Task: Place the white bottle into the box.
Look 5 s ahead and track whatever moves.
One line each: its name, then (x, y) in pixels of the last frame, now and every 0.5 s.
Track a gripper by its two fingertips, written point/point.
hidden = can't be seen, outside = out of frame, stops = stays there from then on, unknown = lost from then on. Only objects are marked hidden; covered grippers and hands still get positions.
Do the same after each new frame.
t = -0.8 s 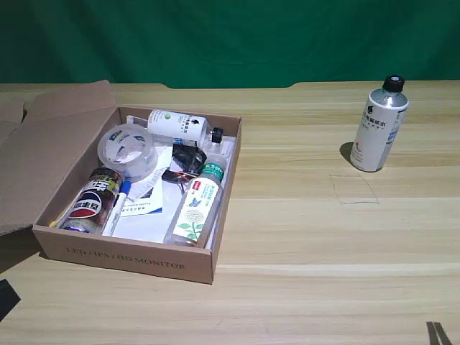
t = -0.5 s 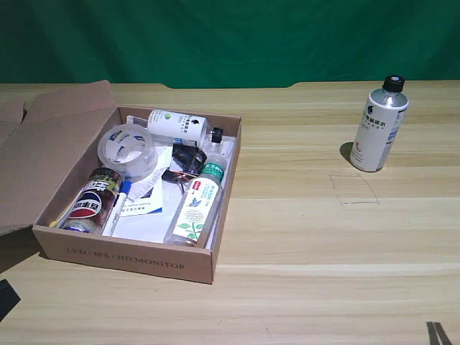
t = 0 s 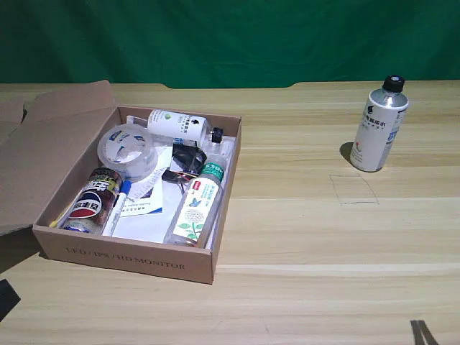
white bottle with black cap: (379, 127) (379, 127) (379, 127) (379, 127) (379, 127) (379, 126) (381, 124) (383, 118) (360, 119) (259, 131) (158, 143)
right gripper: outside outside outside (387, 114)/(435, 114) (374, 113)/(419, 115) (367, 118)/(411, 120) (362, 125)/(406, 127) (362, 124)/(401, 127) (339, 127)/(374, 128) (237, 146)/(272, 138) (136, 165)/(170, 149)

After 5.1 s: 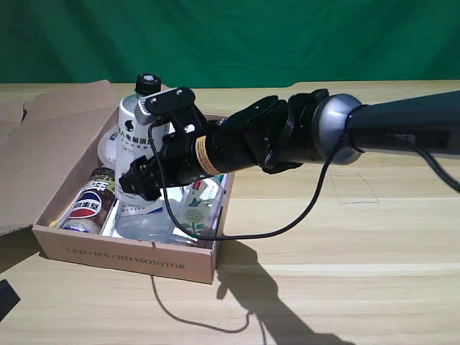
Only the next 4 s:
white bottle with black cap: (142, 144) (138, 178) (135, 192) (133, 193) stops
right gripper: (119, 168)/(154, 151) (118, 189)/(152, 172) (125, 140)/(157, 122) outside outside outside outside outside outside

